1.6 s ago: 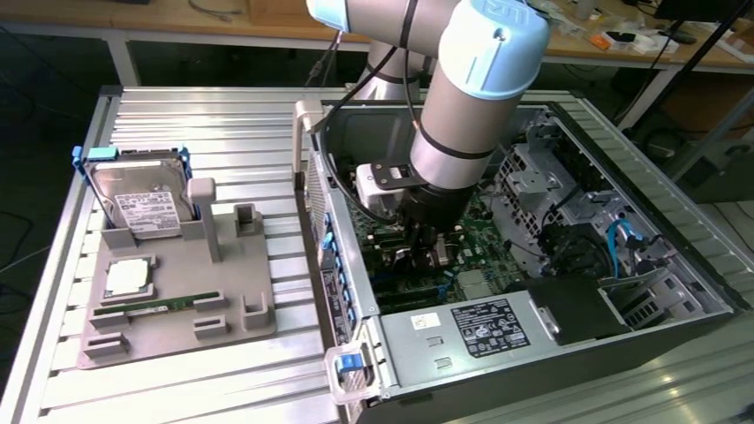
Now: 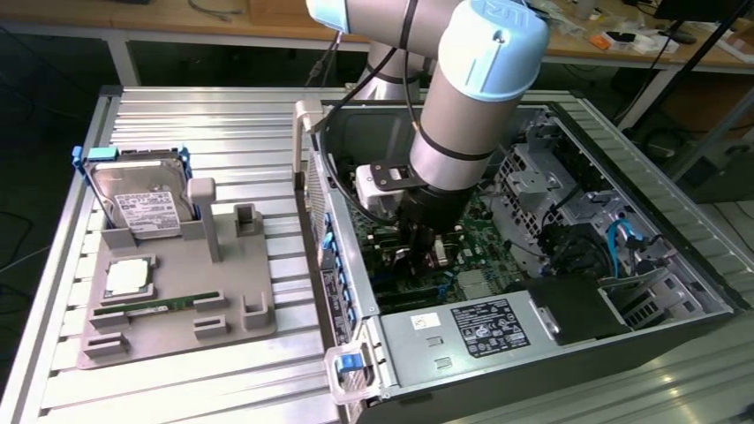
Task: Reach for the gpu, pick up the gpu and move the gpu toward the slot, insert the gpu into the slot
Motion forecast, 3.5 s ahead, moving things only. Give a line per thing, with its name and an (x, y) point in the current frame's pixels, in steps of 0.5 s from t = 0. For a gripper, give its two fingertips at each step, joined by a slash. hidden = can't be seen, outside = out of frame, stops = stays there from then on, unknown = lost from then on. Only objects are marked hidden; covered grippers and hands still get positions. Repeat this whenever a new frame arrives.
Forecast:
gripper: (405, 247)/(414, 271) (406, 244)/(415, 268) (407, 240)/(416, 264) (408, 234)/(417, 259) (408, 230)/(417, 254) (409, 233)/(416, 251) (411, 239)/(413, 245) (412, 237)/(413, 241)

